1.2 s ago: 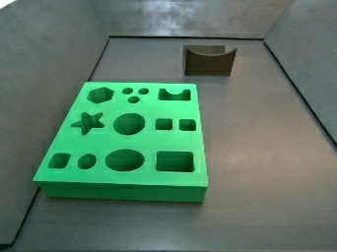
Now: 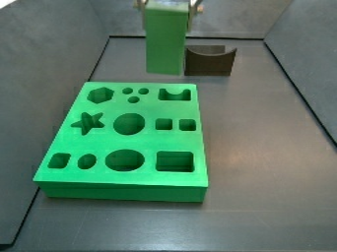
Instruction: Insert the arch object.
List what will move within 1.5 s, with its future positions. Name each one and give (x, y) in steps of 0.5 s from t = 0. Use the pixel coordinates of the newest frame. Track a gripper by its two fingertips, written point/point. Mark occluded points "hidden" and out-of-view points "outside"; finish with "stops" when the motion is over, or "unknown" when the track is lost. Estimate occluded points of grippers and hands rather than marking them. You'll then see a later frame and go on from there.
green arch block: (166, 38) (167, 62) (172, 67) (176, 73)
robot gripper: (144, 29)/(189, 32) (147, 55)/(189, 57) (153, 61)/(193, 65) (158, 68)/(196, 72)

